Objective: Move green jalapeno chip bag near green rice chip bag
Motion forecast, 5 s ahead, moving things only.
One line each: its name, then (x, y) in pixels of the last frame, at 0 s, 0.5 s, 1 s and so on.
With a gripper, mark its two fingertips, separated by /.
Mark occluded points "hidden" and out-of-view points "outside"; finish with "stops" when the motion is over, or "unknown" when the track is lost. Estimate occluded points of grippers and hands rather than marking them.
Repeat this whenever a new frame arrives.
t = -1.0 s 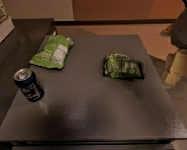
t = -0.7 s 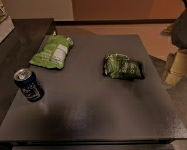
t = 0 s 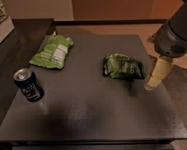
dark green jalapeno chip bag: (124, 67) (124, 67) (124, 67) (124, 67) (122, 65) (118, 62) (109, 57) (97, 52) (84, 49) (81, 53) (78, 57)
robot gripper with tan fingers: (148, 88)/(148, 40) (137, 83)/(139, 41) (130, 79)/(133, 42) (126, 76)/(130, 44) (124, 73)/(127, 53) (122, 67)/(123, 60) (112, 60)/(114, 55) (100, 54)/(101, 50) (86, 52)/(88, 48) (83, 54)/(85, 45) (79, 57)/(82, 41)

